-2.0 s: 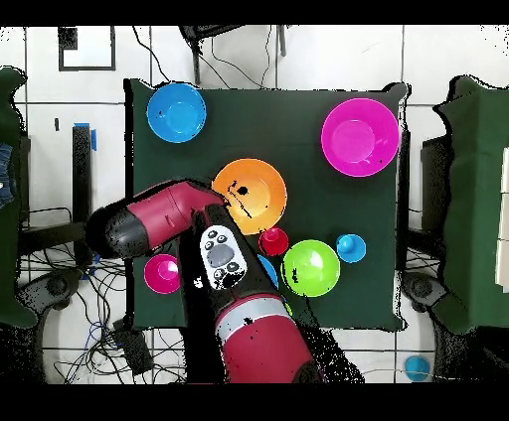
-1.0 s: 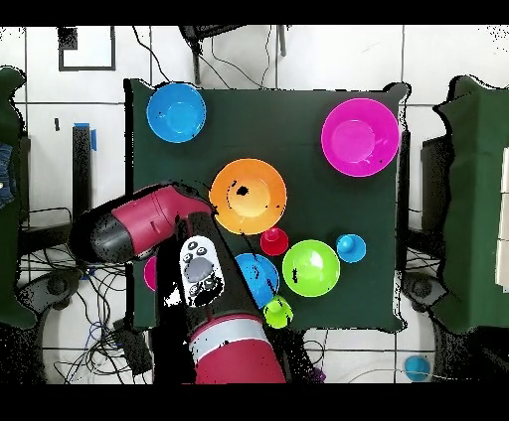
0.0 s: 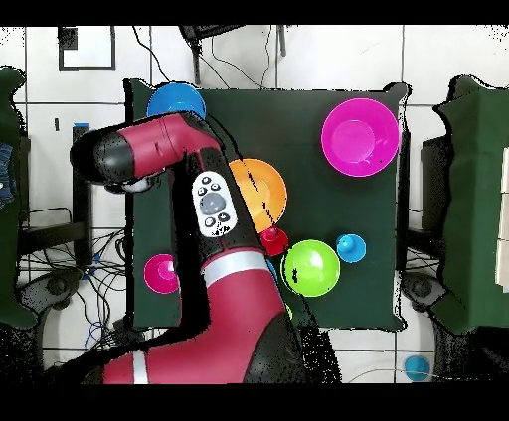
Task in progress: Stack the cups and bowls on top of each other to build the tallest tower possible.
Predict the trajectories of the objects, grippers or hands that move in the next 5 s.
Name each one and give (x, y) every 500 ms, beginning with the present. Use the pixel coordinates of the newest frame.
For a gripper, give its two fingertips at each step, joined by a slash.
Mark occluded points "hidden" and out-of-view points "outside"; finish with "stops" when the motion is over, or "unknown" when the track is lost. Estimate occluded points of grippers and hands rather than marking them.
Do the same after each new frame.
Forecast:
gripper: (147, 163)/(164, 161) (144, 129)/(161, 129) (144, 112)/(160, 113) (155, 107)/(171, 108) (162, 105)/(179, 106) (163, 103)/(179, 105) (156, 99)/(174, 100) (152, 93)/(170, 94) (157, 94)/(175, 95) (170, 93)/(188, 95) (179, 93)/(197, 94)

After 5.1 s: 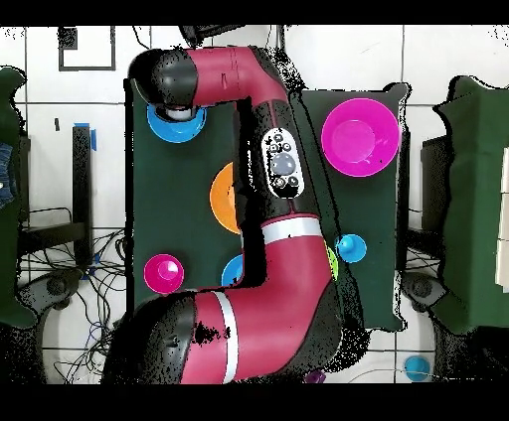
gripper: (180, 93)/(197, 95) (182, 98)/(199, 98) (193, 99)/(210, 99) (211, 98)/(227, 98) (215, 99)/(231, 99) (206, 106)/(222, 106) (188, 118)/(204, 118) (180, 120)/(196, 120) (182, 121)/(198, 121) (191, 109)/(207, 108) (197, 100)/(213, 100)

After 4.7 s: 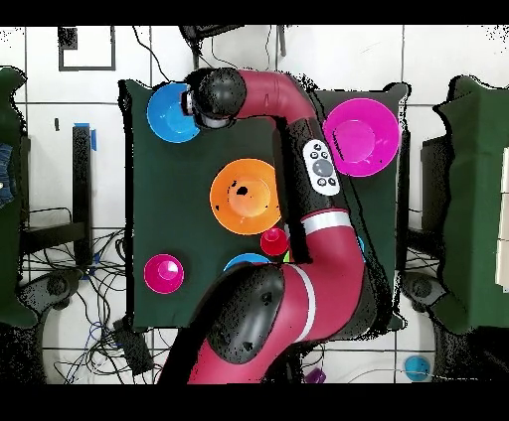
blue bowl: (177, 113) (177, 113) (177, 113) (177, 113) (177, 113) (175, 112) (172, 114) (171, 119) (165, 126) (133, 141) (105, 146)
gripper: (194, 105)/(210, 104) (199, 97)/(215, 97) (198, 102)/(214, 101) (196, 110)/(212, 110) (193, 115)/(208, 114) (192, 115)/(207, 115) (199, 115)/(199, 115) (199, 116)/(199, 116) (192, 121)/(192, 121) (161, 132)/(161, 132) (124, 141)/(124, 141)

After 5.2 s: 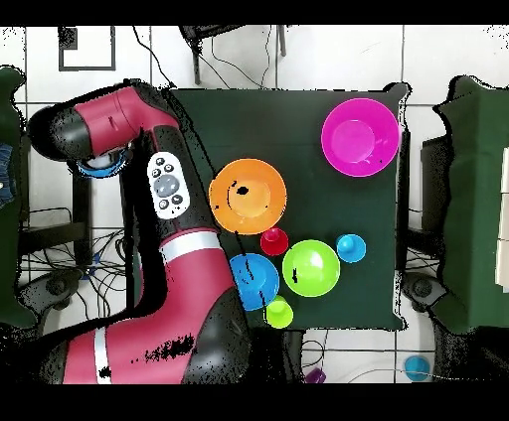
blue bowl: (98, 146) (114, 143) (136, 137) (165, 129) (182, 130) (188, 134) (208, 134) (222, 133) (218, 136) (209, 139) (209, 141)
gripper: (124, 141)/(124, 141) (136, 140)/(136, 140) (161, 138)/(161, 138) (195, 129)/(195, 129) (212, 128)/(212, 128) (215, 137)/(215, 137) (233, 136)/(233, 136) (253, 135)/(253, 135) (253, 136)/(253, 136) (244, 139)/(244, 139) (240, 140)/(240, 140)

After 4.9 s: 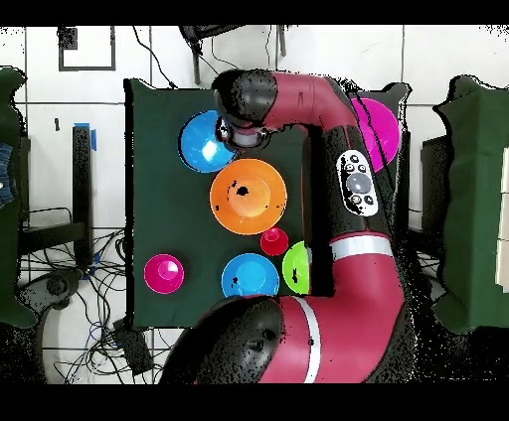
blue bowl: (209, 141) (210, 141) (207, 142) (210, 154) (214, 176) (218, 191) (227, 192) (239, 182) (243, 178) (249, 184) (249, 190)
gripper: (240, 141)/(240, 141) (241, 141)/(241, 141) (239, 141)/(239, 141) (243, 144)/(243, 144) (248, 174)/(248, 174) (245, 195)/(245, 195) (255, 188)/(255, 188) (270, 174)/(270, 174) (272, 163)/(272, 163) (257, 162)/(273, 158) (257, 161)/(273, 157)

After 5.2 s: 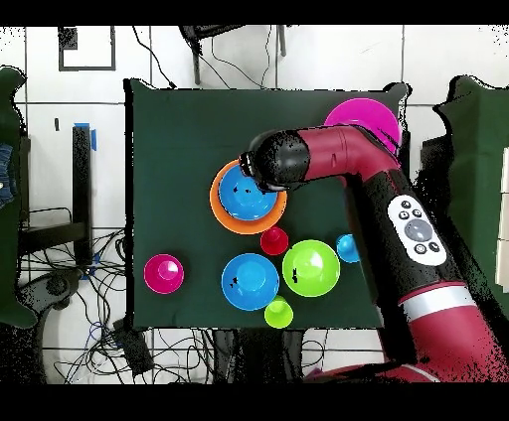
gripper: (256, 161)/(272, 157) (246, 161)/(262, 156) (254, 158)/(270, 154) (259, 138)/(276, 134) (262, 122)/(278, 117) (272, 110)/(288, 105) (284, 103)/(299, 97) (302, 100)/(318, 94) (314, 98)/(329, 91) (321, 89)/(337, 82) (325, 95)/(341, 89)

